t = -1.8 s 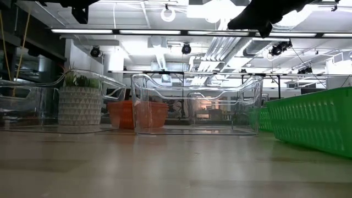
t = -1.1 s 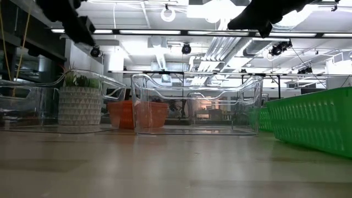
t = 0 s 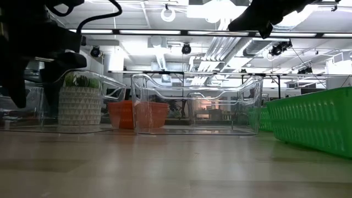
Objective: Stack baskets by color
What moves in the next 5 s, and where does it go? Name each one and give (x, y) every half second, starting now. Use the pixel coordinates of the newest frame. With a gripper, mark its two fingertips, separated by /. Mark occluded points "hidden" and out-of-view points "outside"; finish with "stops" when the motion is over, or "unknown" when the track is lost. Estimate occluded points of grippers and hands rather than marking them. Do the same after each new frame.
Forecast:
clear plastic bin: (55, 104) (55, 104) (65, 79) (81, 49) (121, 26) (181, 25) (197, 52) (176, 62) (164, 68) (168, 87) (168, 89)
clear plastic bin: (196, 105) (196, 105) (196, 105) (199, 105) (201, 105) (201, 105) (199, 105) (181, 105) (166, 104) stops
robot's left gripper: (58, 108)/(33, 112) (35, 109)/(34, 110) (52, 76)/(52, 76) (68, 33)/(68, 33) (116, 10)/(116, 10) (191, 12)/(191, 12) (203, 56)/(203, 56) (184, 63)/(184, 63) (173, 69)/(173, 69) (176, 69)/(175, 69) (176, 31)/(173, 28)
robot's right gripper: (229, 28)/(229, 28) (229, 27)/(229, 27) (229, 27)/(229, 27) (229, 27)/(229, 27) (225, 19)/(225, 19) (239, 1)/(239, 1) (244, 9)/(244, 9) stops

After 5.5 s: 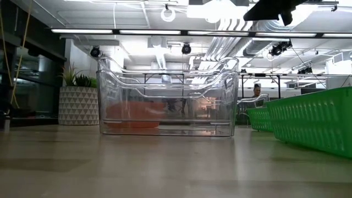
clear plastic bin: (228, 111) (228, 111) (228, 111) (228, 111) (227, 110) (226, 110) (224, 110) (219, 72) (214, 34) (212, 26) (211, 25)
robot's right gripper: (245, 17)/(245, 17) (242, 20)/(242, 20) (241, 25)/(241, 25) (235, 68)/(241, 68) (245, 101)/(245, 98) (240, 108)/(241, 106) (236, 107)/(236, 107) (235, 85)/(235, 85) (223, 23)/(223, 23) outside outside

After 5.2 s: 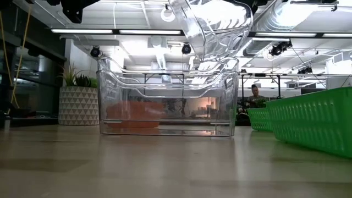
clear plastic bin: (210, 25) (200, 31) (190, 37) (180, 43) (178, 46) (176, 48) (175, 55) (175, 67) (175, 76) stops
robot's right gripper: outside outside (188, 27)/(188, 27) (199, 33)/(199, 33) (196, 36)/(196, 36) (198, 35)/(198, 35) (194, 26)/(193, 33) (242, 46)/(237, 48) (266, 52)/(271, 56) (269, 73)/(281, 77) (267, 72)/(280, 76)

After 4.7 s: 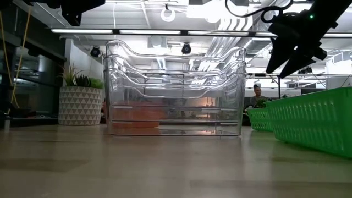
green plastic basket: (276, 119) (276, 119) (276, 119) (279, 119) (282, 111) (291, 65) (306, 8) (312, 36) (318, 64) (322, 62) (322, 79)
robot's left gripper: (106, 2)/outside (106, 2)/outside (106, 1)/outside (106, 1)/outside (106, 1)/outside (106, 1)/outside (106, 2)/outside (106, 4)/outside (107, 5)/outside (107, 7)/outside (108, 9)/outside
robot's right gripper: (267, 72)/(279, 76) (273, 79)/(289, 81) (284, 104)/(300, 97) (290, 118)/(302, 112) (301, 115)/(301, 114) (283, 48)/(284, 48) outside (279, 30)/(279, 30) (282, 53)/(282, 53) (288, 54)/(288, 54) (291, 53)/(287, 56)

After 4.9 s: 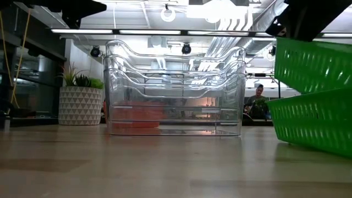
green plastic basket: (322, 70) (320, 115) stops
robot's left gripper: (108, 8)/outside (108, 9)/(105, 1) (108, 10)/(105, 1) (107, 7)/outside (107, 10)/outside (102, 2)/outside outside stops
robot's right gripper: (292, 53)/(289, 55) (290, 53)/(278, 60) (315, 45)/(303, 51) (296, 32)/(289, 36) (224, 37)/(223, 40) (228, 29)/(227, 29) (234, 13)/(234, 13) (235, 7)/(235, 7) outside/(272, 6) outside outside

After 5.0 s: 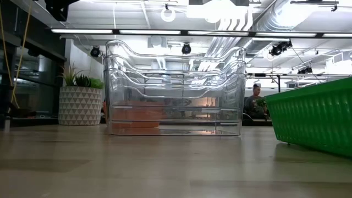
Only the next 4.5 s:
green plastic basket: (321, 122) (321, 122) (321, 122) (321, 122) (321, 122) (321, 122) (325, 121) (330, 121) stops
green plastic basket: (320, 115) (320, 115) (320, 115) (320, 115) (320, 115) (320, 115) (325, 115) (329, 115) stops
green plastic basket: hidden hidden hidden hidden hidden (316, 47) (325, 70) (328, 79) (328, 86) (329, 102)
robot's right gripper: outside outside outside outside outside (338, 50)/(338, 50) outside outside outside (345, 89)/(347, 90)

